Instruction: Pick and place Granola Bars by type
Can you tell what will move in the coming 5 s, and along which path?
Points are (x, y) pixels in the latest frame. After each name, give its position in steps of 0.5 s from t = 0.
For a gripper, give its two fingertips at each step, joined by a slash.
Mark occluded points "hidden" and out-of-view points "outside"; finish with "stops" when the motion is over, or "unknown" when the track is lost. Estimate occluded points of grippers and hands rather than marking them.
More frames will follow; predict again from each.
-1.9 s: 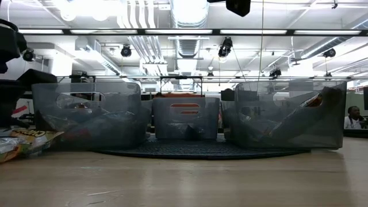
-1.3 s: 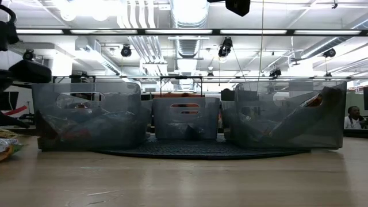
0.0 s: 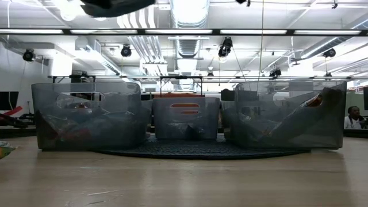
blue and orange granola bar: (118, 5) (177, 14) (234, 19) (257, 49) (263, 84) (265, 116) stops
robot's left gripper: (113, 11)/(110, 8) (171, 20)/(171, 17) (232, 25)/(233, 21) (252, 61)/(254, 57) (250, 65)/(254, 57) (241, 25)/(241, 17) outside outside outside outside outside

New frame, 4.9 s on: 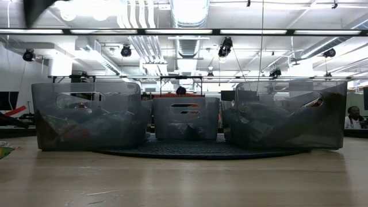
blue and orange granola bar: (2, 150) (2, 150) hidden (3, 79) hidden hidden hidden hidden hidden hidden hidden
robot's left gripper: (11, 24)/outside outside outside outside outside outside outside outside outside outside outside

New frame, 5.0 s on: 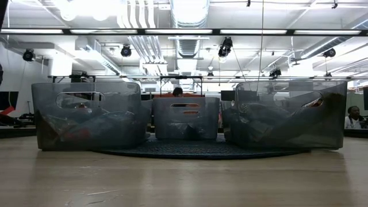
blue and orange granola bar: hidden hidden hidden (263, 2) (262, 34) (260, 65) (249, 89) (240, 103) stops
robot's right gripper: outside outside outside outside (262, 25)/(261, 28) (256, 48)/(254, 52) (261, 58)/(256, 69) (254, 43)/(250, 55) outside outside outside

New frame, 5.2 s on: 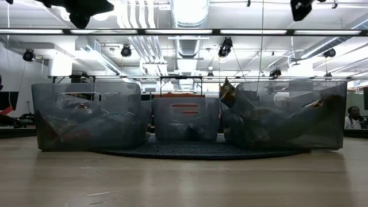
robot's left gripper: (114, 6)/(114, 6) (117, 4)/(117, 4) (115, 22)/(115, 22) (109, 35)/(109, 35) (104, 50)/(104, 50) (99, 57)/(99, 57) (93, 61)/(93, 61) (93, 63)/(93, 63) stops
robot's right gripper: outside outside (293, 17)/(293, 17) (296, 36)/(295, 36) (296, 38)/(296, 38) (296, 39)/(296, 39) (296, 48)/(296, 48) (295, 54)/(295, 54) stops

